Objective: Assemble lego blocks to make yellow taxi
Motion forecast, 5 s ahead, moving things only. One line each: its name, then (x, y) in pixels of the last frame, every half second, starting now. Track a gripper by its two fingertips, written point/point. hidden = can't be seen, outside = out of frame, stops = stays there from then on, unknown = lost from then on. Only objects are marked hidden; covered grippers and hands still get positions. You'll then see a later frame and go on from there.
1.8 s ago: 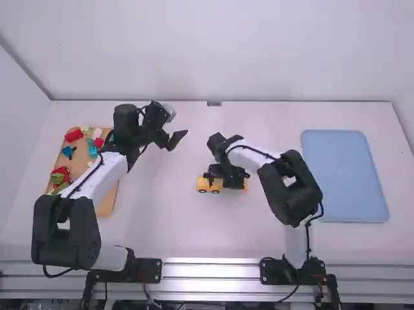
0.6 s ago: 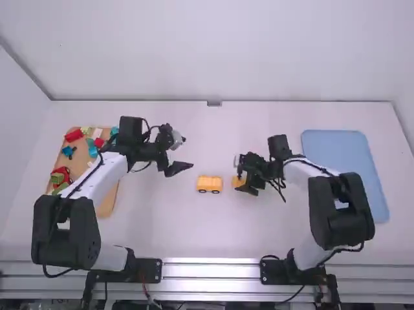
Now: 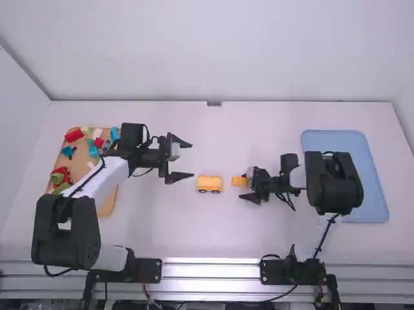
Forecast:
yellow roof block: (240, 181) (237, 185) (235, 183) (237, 182) (228, 181) (219, 180) (213, 176) stops
robot's left gripper: (192, 147)/(194, 174) (192, 152)/(194, 179) (192, 155)/(194, 182) (195, 160)/(197, 185) (207, 168)/(207, 191) (206, 172)/(207, 191) (206, 175)/(207, 188) (206, 173)/(207, 190) (208, 172)/(209, 191) (210, 177)/(210, 188) (210, 176)/(210, 189)
robot's right gripper: (240, 195)/(242, 177) (239, 190)/(239, 182) (238, 188)/(239, 180) (241, 186)/(242, 180) (231, 181)/(232, 175) (221, 182)/(221, 175) (216, 180)/(217, 174) (217, 180)/(217, 174) stops

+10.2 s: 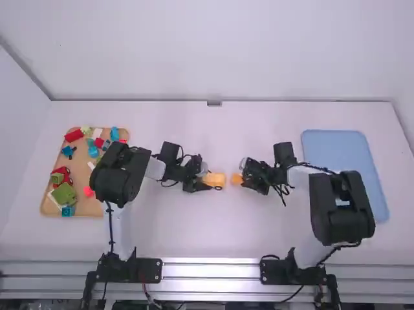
yellow roof block: (239, 179) (241, 183) (238, 184) (236, 184) (234, 184) (234, 184) (234, 183) (233, 179) (234, 177) (225, 178) (217, 179)
robot's right gripper: (243, 183)/(244, 178) (245, 190)/(247, 178) (241, 183)/(243, 170) (240, 189)/(243, 173) (233, 195)/(237, 172) (230, 193)/(238, 175) (232, 189)/(237, 175) (232, 184)/(235, 176) (233, 181)/(235, 175) (225, 181)/(226, 174) (214, 183)/(215, 176)

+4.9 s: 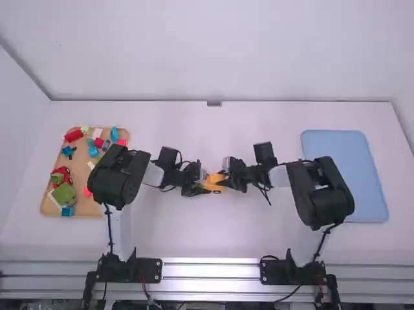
robot's right gripper: (217, 182)/(217, 175) (213, 184)/(213, 177) (213, 184)/(213, 177) (211, 183)/(211, 176) (211, 184)/(211, 176) (211, 184)/(212, 177) (212, 186)/(212, 179) (211, 185)/(212, 178) (212, 184)/(213, 176) (211, 183)/(214, 169) (226, 174)/(232, 153)

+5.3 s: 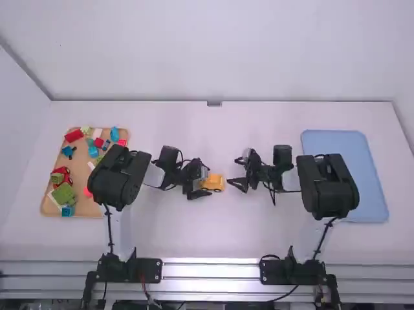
yellow toy car base with wheels: (211, 183) (210, 182) (210, 181) (209, 178) (232, 163) (282, 149) (325, 148) hidden hidden hidden hidden
yellow roof block: (213, 179) (211, 178) (211, 177) (210, 174) (234, 159) (284, 147) (326, 146) hidden hidden hidden hidden
robot's left gripper: (209, 170)/(211, 193) (191, 169)/(199, 189) (154, 145)/(176, 161) (118, 144)/(147, 141) (139, 133)/(167, 139) (167, 134)/(187, 154) (166, 134)/(187, 153) (164, 132)/(185, 151) (154, 129)/(179, 143) (145, 131)/(172, 144) (141, 133)/(170, 147)
robot's right gripper: (227, 180)/(234, 161) (220, 186)/(228, 165) (210, 191)/(216, 169) (203, 182)/(206, 169) (213, 178)/(219, 167) (275, 153)/(288, 148) (326, 154)/(341, 158) (317, 161)/(341, 168) (313, 153)/(339, 159) (286, 131)/(314, 131) (259, 125)/(289, 121)

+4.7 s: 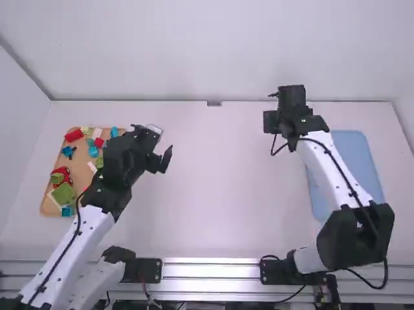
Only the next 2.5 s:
robot's left gripper: (144, 133)/(171, 146) (136, 132)/(165, 144) (119, 153)/(140, 155) (130, 175)/(139, 176) (132, 177)/(135, 177) (134, 177)/(134, 177)
robot's right gripper: (272, 119)/(302, 117) (260, 129)/(288, 126) (288, 129)/(311, 129) (293, 156)/(304, 157) (293, 179)/(294, 179) (294, 181)/(294, 181)

